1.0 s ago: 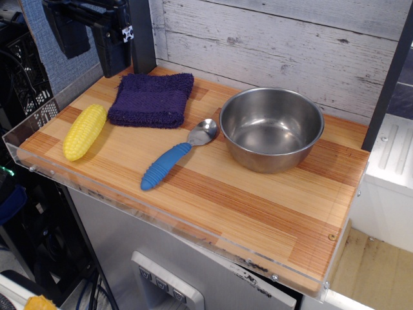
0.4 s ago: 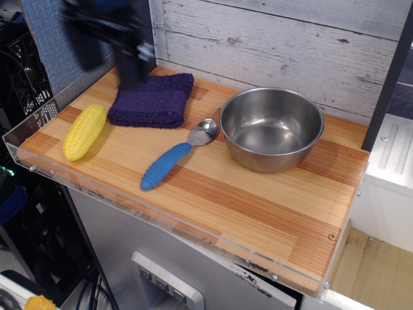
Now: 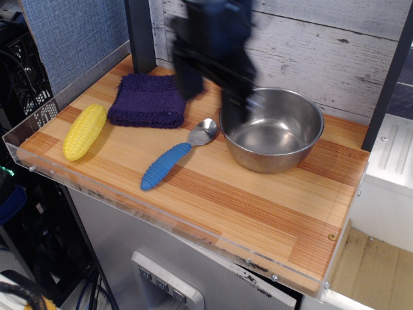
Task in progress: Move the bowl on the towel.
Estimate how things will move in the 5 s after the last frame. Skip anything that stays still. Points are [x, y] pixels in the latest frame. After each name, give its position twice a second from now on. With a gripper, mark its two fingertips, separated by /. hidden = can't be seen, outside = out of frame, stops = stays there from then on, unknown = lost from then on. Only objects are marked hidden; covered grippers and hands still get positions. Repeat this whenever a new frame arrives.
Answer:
stainless steel bowl: [272, 129] [272, 129] [272, 129] [257, 131] [237, 132] [173, 85] [80, 56] [102, 49] [130, 53] [133, 62] [135, 74]
black robot gripper: [191, 97]/[234, 125] [241, 132]/[286, 158] [271, 152]/[314, 178] [274, 157]/[296, 173] [267, 152]/[277, 161] [208, 88]/[218, 96] [113, 57]/[121, 64] [134, 55]/[143, 62] [159, 63]/[168, 69] [161, 72]/[170, 80] [161, 86]/[170, 93]

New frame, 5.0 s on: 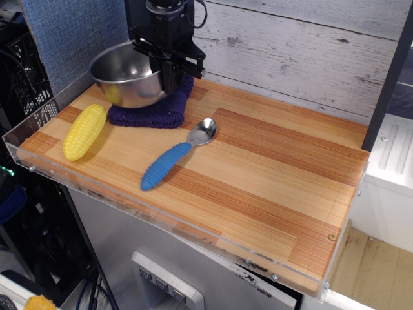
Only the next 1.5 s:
stainless steel bowl: [135, 74] [144, 83] stops
black robot gripper: [161, 86]/[170, 93] [150, 59]/[174, 66] [106, 3]/[148, 10] [100, 16]/[142, 25]

